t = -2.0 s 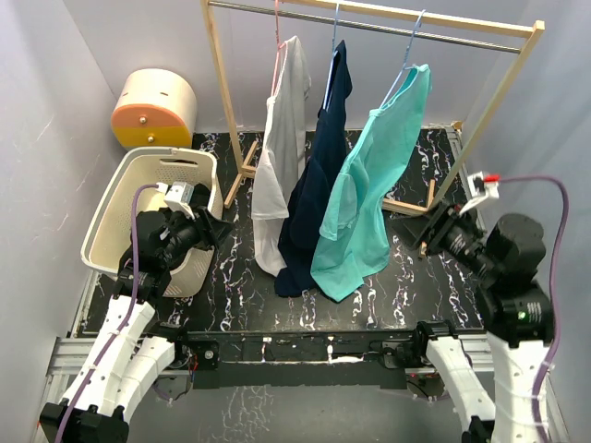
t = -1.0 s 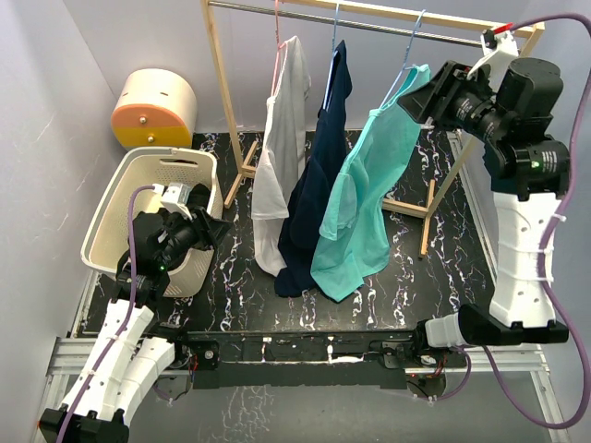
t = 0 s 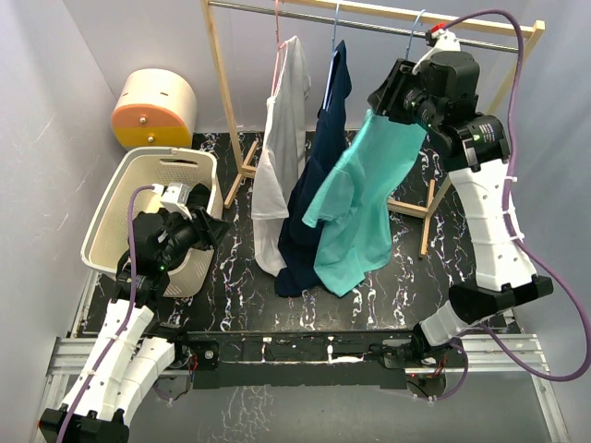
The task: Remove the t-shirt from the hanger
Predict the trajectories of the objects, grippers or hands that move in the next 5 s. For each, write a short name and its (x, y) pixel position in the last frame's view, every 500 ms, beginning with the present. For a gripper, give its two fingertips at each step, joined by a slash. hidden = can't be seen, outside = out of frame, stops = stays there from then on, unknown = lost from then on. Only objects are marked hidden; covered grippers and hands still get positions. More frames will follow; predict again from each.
teal t-shirt: (366, 188) (392, 183) (398, 185) (408, 184) (405, 225) (389, 261) (351, 252) (336, 238) (334, 246) (314, 250) (295, 254)
navy t-shirt: (316, 189) (316, 189) (316, 189) (316, 189) (316, 188) (318, 181) stops
light blue hanger: (397, 90) (417, 90) (430, 93) (424, 97) (396, 157) (364, 213) (326, 185) (309, 173) (303, 183) (287, 192) (271, 201)
robot's left gripper: (219, 221)/(231, 222) (220, 221)/(232, 222) (220, 221)/(232, 222) (219, 220)/(232, 222) (223, 200)/(240, 208) (211, 151)/(223, 183) (245, 118)/(245, 140) (320, 152)/(316, 174) (320, 155)/(323, 164) (272, 158)/(277, 170) (282, 168)/(287, 178)
robot's right gripper: (373, 97)/(387, 101) (416, 118)/(424, 120) (425, 121)/(427, 121) (429, 106)/(431, 107) (413, 181)/(415, 180) (406, 245)/(406, 242) (359, 194)/(359, 192) (346, 179)/(346, 178) (348, 195)/(350, 186) (365, 256)/(375, 239) (358, 245)/(365, 227)

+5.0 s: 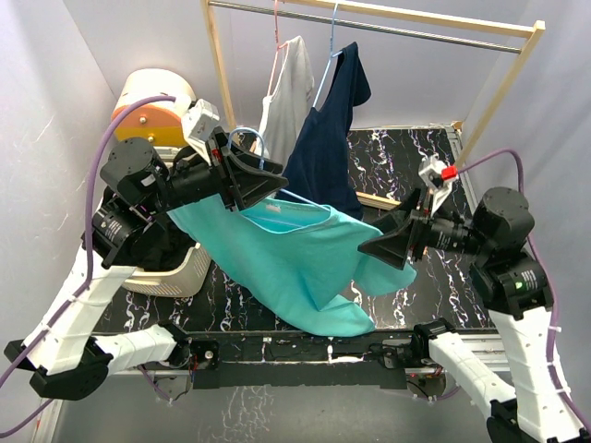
teal t-shirt: (294, 254) (302, 251) (307, 246) (315, 254) (313, 258) (310, 259) (302, 260) (305, 258) (299, 264) (271, 289) (269, 300)
light blue hanger: (271, 201) (288, 194) (295, 185) (299, 191) (298, 205) (298, 208) (289, 210) (284, 211) (290, 208) (302, 215) (305, 232)
robot's left gripper: (282, 168)/(288, 178) (303, 165)/(308, 173) (310, 157)/(315, 165) (295, 159)/(305, 184) (303, 169)/(303, 198) (310, 187)/(310, 190) (295, 186)/(295, 189) (284, 189)/(284, 193) (274, 190)/(275, 194) (295, 196)/(296, 199) (301, 213)/(301, 216)
robot's right gripper: (358, 243)/(364, 225) (346, 200)/(348, 180) (328, 200)/(329, 197) (337, 206)/(337, 204) (340, 225)/(339, 223) (341, 228)/(342, 216) (367, 266)/(376, 248) (408, 225)/(409, 225) (384, 238)/(398, 235) (389, 266)/(396, 244) (354, 216)/(361, 199)

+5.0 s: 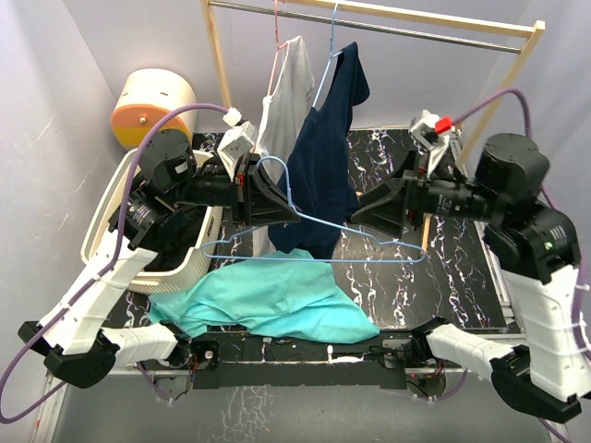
light blue hanger: (305, 233) (309, 232) (314, 224) (368, 212) (425, 176) (452, 127) (444, 94) (446, 89) (430, 94) (438, 96) (433, 99)
robot's left gripper: (302, 214)/(301, 216) (309, 212)/(309, 214) (312, 202)/(312, 207) (273, 175)/(284, 192) (248, 187)/(262, 200) (237, 205)/(252, 216) (236, 216)/(250, 225) (236, 223)/(252, 233) (245, 234)/(262, 247) (253, 252)/(274, 262) (257, 281)/(286, 291)
robot's right gripper: (353, 216)/(359, 199) (352, 229)/(358, 212) (355, 227)/(355, 226) (399, 233)/(400, 232) (461, 205)/(462, 205) (453, 156)/(455, 157) (438, 124)/(440, 125) (446, 115)/(448, 115) (425, 121)/(430, 122) (419, 180)/(460, 182) (405, 242)/(437, 237)

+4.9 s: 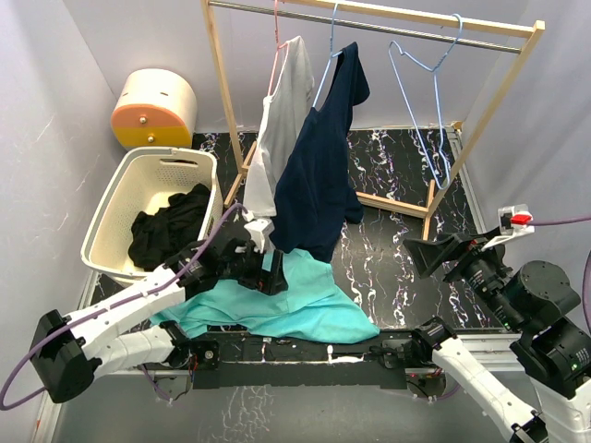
teal t-shirt: (269, 301) (272, 303) (281, 305) (249, 260) (222, 212) (184, 163) (171, 187) (173, 228) stops
light blue hanger: (429, 100) (442, 99) (430, 100) (427, 100) (436, 100) (434, 100) (428, 100) (429, 100) (432, 100) (439, 100) (429, 100)
robot's left gripper: (261, 276)/(287, 286) (248, 286)/(280, 294) (269, 293)/(271, 294) (243, 240)/(246, 240) (214, 164)/(218, 164) (141, 104)/(145, 102) (159, 180)/(162, 179) (144, 204)/(178, 190) (209, 202)/(211, 202) (224, 211)/(236, 213) (228, 216)/(239, 217)
robot's right gripper: (405, 238)/(438, 233) (406, 241)/(438, 237) (406, 245)/(438, 242) (405, 246)/(437, 243) (396, 247)/(426, 243) (384, 246)/(415, 242) (374, 248)/(404, 241) (369, 252)/(398, 245) (361, 252)/(368, 248) (329, 187)/(346, 177) (311, 104)/(335, 101)

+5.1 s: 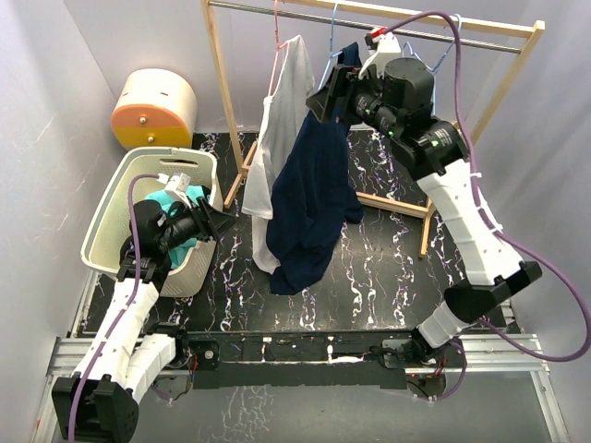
navy t-shirt: (316, 182) (321, 183) (328, 182) (321, 173) (340, 172) (362, 258) (356, 290) (343, 287) (327, 280) (290, 265) (299, 273)
light blue hanger: (427, 100) (439, 100) (429, 100) (429, 100) (436, 100) (428, 100) (439, 100) (429, 100) (435, 100) (434, 100) (429, 100)
light blue hanger: (327, 78) (339, 80) (336, 84) (339, 77) (361, 84) (360, 196) (337, 245) (325, 236) (314, 230) (280, 223) (299, 230)
robot's left gripper: (228, 216)/(239, 218) (227, 216)/(238, 217) (228, 217)/(238, 218) (228, 217)/(238, 218) (228, 217)/(238, 218) (233, 197)/(244, 204) (308, 189)/(307, 217) (344, 203)/(345, 221) (329, 197)/(333, 208) (293, 185)/(299, 198) (315, 198)/(320, 209)
robot's right gripper: (309, 100)/(333, 98) (337, 100)/(356, 101) (333, 96)/(352, 94) (342, 92)/(344, 92) (364, 97)/(366, 97) (369, 219)/(370, 218) (357, 261)/(357, 260) (347, 252)/(347, 251) (350, 257)/(354, 248) (364, 280)/(373, 261) (343, 249)/(348, 227)

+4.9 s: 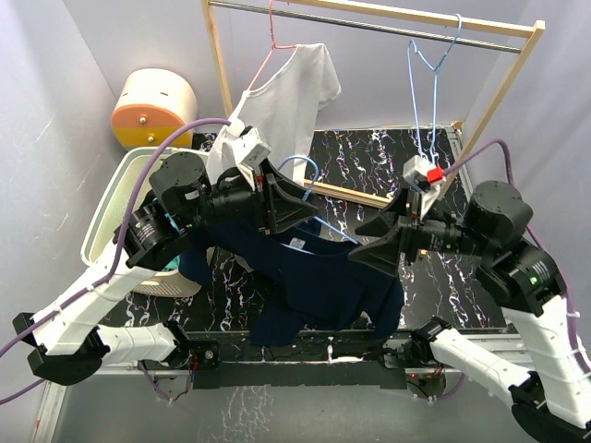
navy t-shirt: (298, 273) (302, 273) (304, 277) (301, 277) (293, 275) (301, 276) (294, 280) (267, 287) (262, 301) (266, 303) (268, 300)
light blue hanger: (299, 230) (301, 229) (302, 244) (300, 249) (288, 243) (277, 245) (269, 245) (290, 247) (310, 249) (341, 236) (393, 167)
robot's left gripper: (314, 197)/(320, 208) (314, 195)/(320, 207) (292, 196)/(300, 236) (322, 226)/(322, 229) (300, 216)/(300, 220) (287, 220)/(287, 224) (271, 220)/(272, 224) (299, 216)/(300, 220) (320, 224)/(320, 228) (319, 208)/(323, 229) (274, 195)/(290, 221)
robot's right gripper: (347, 252)/(353, 229) (338, 235)/(338, 233) (344, 252)/(344, 250) (346, 256)/(346, 254) (369, 287)/(376, 263) (404, 245)/(405, 244) (405, 247)/(407, 246) (409, 257)/(421, 243) (355, 246)/(361, 230) (373, 249)/(373, 248) (408, 186)/(409, 186)

